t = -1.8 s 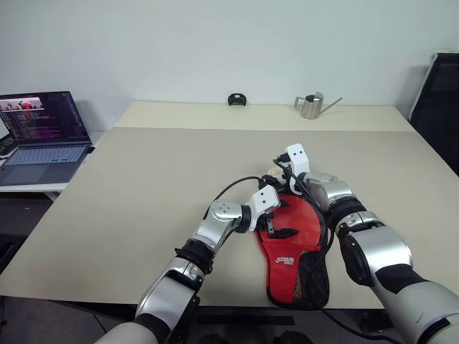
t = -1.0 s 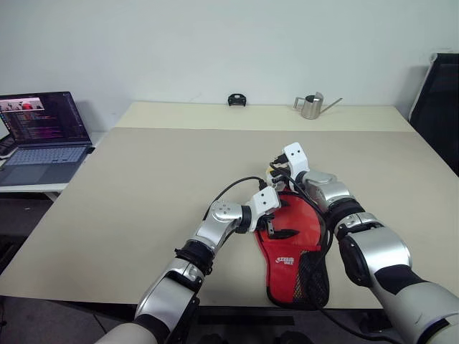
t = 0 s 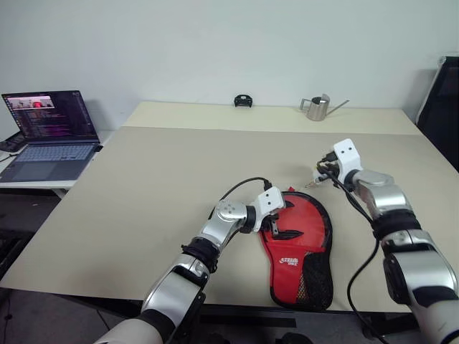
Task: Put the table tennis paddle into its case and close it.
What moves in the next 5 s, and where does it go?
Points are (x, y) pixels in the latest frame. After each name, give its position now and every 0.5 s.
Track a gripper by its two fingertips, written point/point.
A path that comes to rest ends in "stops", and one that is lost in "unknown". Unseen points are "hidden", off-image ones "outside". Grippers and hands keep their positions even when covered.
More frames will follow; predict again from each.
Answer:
red paddle case: (298, 247) (301, 248) (304, 249) (308, 253) (313, 257) (314, 259) (315, 263) (312, 262) (306, 258) stops
red table tennis paddle: (296, 233) (299, 234) (303, 236) (307, 239) (312, 242) (313, 244) (315, 248) (312, 247) (305, 244) stops
white plush zipper charm: (323, 174) (346, 197) (368, 219) (376, 251) (382, 279) (382, 290) (382, 302) (366, 308) (362, 308) stops
left gripper: (303, 233)/(295, 206) (307, 234)/(298, 207) (310, 236)/(301, 209) (314, 239)/(305, 211) (319, 243)/(310, 214) (320, 244)/(311, 215) (321, 247)/(313, 218) (318, 246)/(311, 217) (314, 247)/(307, 219) (283, 223)/(275, 197) (270, 219)/(261, 193)
right gripper: (318, 178)/(320, 171) (341, 202)/(342, 192) (364, 226)/(364, 214) (371, 253)/(373, 243) (373, 277)/(380, 268) (371, 287)/(380, 278) (371, 299)/(379, 290) (357, 300)/(376, 279) (349, 224)/(370, 212) (313, 205)/(330, 197) (305, 209)/(316, 203)

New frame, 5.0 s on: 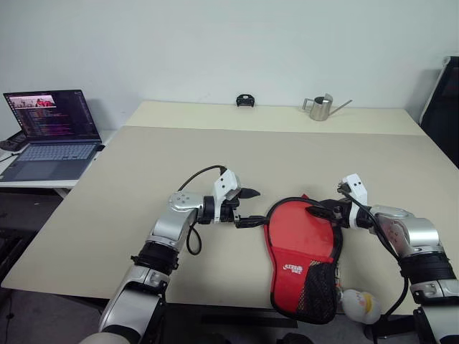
red paddle case: (304, 256) (299, 255) (290, 244) (288, 241) (289, 241) (294, 242) stops
red table tennis paddle: (303, 242) (298, 240) (287, 230) (285, 227) (287, 227) (291, 228) stops
white plush zipper charm: (360, 306) (356, 303) (346, 293) (345, 292) (347, 294) (350, 296) (351, 296) (350, 294) (350, 293) (352, 282) (362, 240)
left gripper: (270, 219)/(261, 193) (267, 220)/(258, 195) (266, 220)/(256, 195) (266, 220)/(256, 196) (277, 221)/(267, 195) (296, 229)/(290, 203) (300, 235)/(294, 208) stops
right gripper: (305, 209)/(316, 203) (305, 204)/(304, 199) (288, 192)/(286, 188) (286, 190)/(293, 184) (298, 177)/(310, 171) (328, 216)/(339, 206) (335, 265)/(346, 250) (335, 279)/(348, 261) (335, 293)/(350, 272) (340, 289)/(354, 271) (351, 245)/(364, 232)

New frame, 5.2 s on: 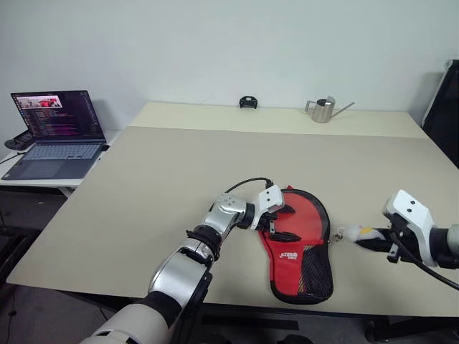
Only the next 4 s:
white plush zipper charm: (364, 236) (365, 282) (363, 324) (350, 343) hidden (304, 339) (306, 336) (307, 333) (306, 330)
left gripper: (301, 239)/(296, 211) (303, 240)/(297, 213) (304, 241)/(298, 214) (304, 242)/(298, 214) (304, 242)/(298, 214) (300, 240)/(294, 213) (278, 234)/(269, 208) (257, 227)/(245, 202) (239, 219)/(224, 196)
right gripper: (354, 242)/(368, 229) (359, 291)/(369, 273) (360, 333)/(367, 313) (346, 343)/(354, 333) outside (291, 332)/(312, 305) (304, 280)/(322, 258) (316, 229)/(332, 212) (326, 197)/(341, 183)

